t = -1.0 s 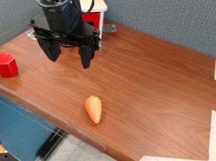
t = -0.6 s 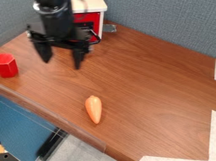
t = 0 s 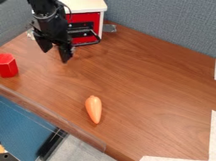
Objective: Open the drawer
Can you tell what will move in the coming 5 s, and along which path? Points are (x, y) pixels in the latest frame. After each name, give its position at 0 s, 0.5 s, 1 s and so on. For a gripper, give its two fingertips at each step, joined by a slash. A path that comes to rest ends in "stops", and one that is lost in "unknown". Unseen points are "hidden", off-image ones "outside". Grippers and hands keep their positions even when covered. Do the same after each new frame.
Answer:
red drawer with black handle: (76, 26) (76, 26) (76, 26) (76, 26) (76, 26) (76, 26) (76, 26) (78, 29) (80, 34) (82, 39) (84, 43)
black robot gripper: (45, 52)/(64, 63) (62, 44)/(71, 55) (75, 44)/(82, 55) (79, 43)/(86, 55) (81, 40)/(88, 51) (83, 38)/(89, 47) (80, 40)/(84, 47) (81, 45)/(84, 52) (85, 52)/(87, 58) (88, 61)/(90, 67) (89, 68)/(91, 74)

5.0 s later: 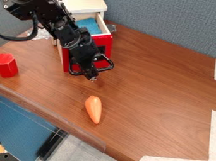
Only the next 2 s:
black robot gripper: (89, 68)/(91, 74) (87, 68)/(90, 76) (81, 60)/(86, 68) (75, 51)/(81, 61) (69, 42)/(76, 54)

